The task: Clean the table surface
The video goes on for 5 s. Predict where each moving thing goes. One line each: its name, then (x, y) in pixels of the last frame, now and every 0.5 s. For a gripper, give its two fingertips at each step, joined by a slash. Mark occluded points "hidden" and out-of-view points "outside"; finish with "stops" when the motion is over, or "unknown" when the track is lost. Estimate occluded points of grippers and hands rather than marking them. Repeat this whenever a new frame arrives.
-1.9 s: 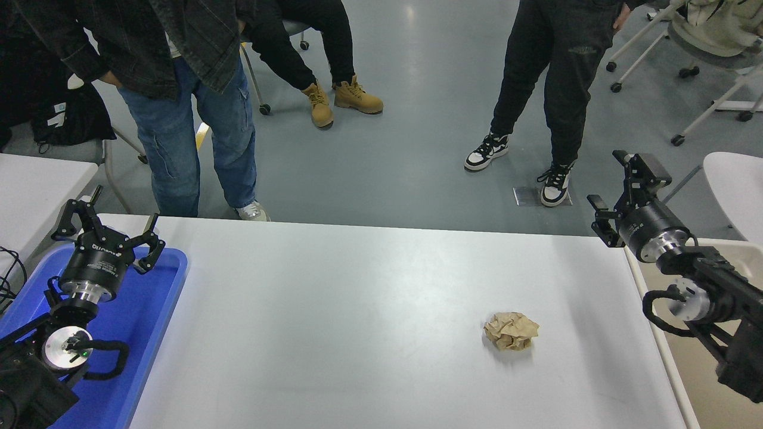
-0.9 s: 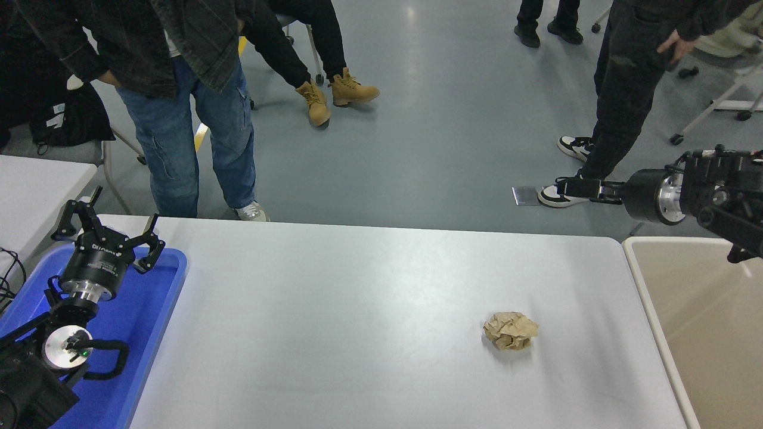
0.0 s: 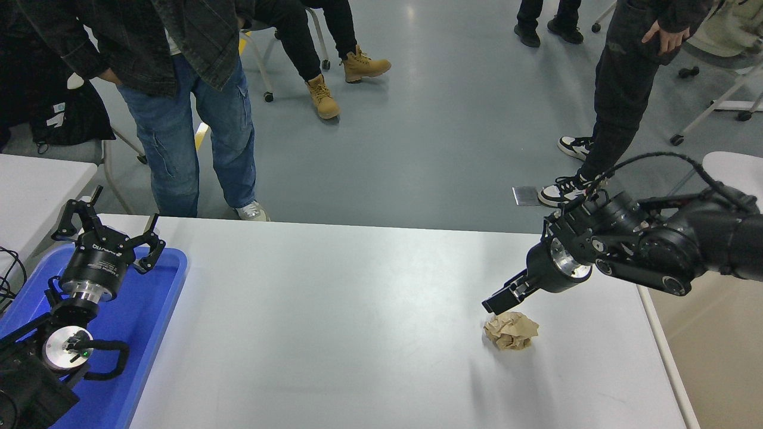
crumpled brown paper ball: (511, 330) (511, 330) (511, 330) (511, 330) (508, 330) (501, 315) (490, 275) (497, 216) (523, 170) (594, 140) (683, 152)
robot's right gripper: (483, 314)/(512, 288) (495, 333)/(525, 310) (490, 334)/(521, 314) (492, 336)/(522, 319) (499, 335)/(499, 335) (497, 324)/(497, 324) (480, 285)/(480, 285) (483, 214)/(483, 214) (509, 166)/(509, 166) (577, 133)/(577, 133) (678, 143)/(678, 143)

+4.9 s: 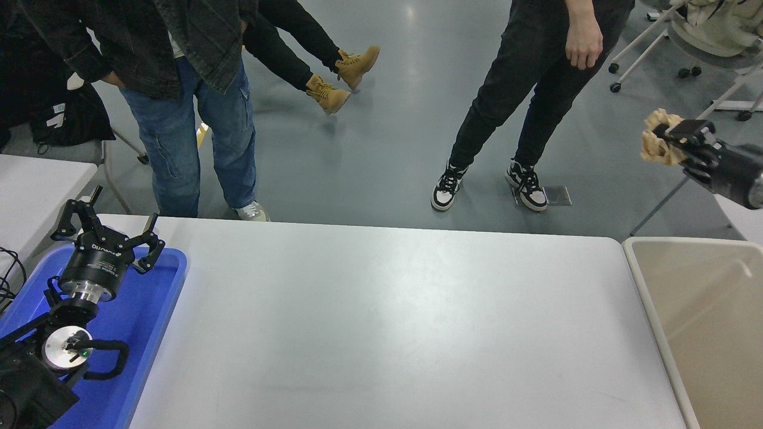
crumpled brown paper ball: (663, 137) (748, 197) hidden (762, 324) (750, 334) (742, 340) hidden hidden hidden hidden hidden
robot's right gripper: (651, 131)/(651, 131) (751, 191)/(751, 191) outside outside (731, 334)/(748, 347) (725, 318)/outside (730, 296)/outside (753, 181)/outside (741, 114)/(747, 160) (731, 55)/(708, 107) (706, 58)/(668, 106)

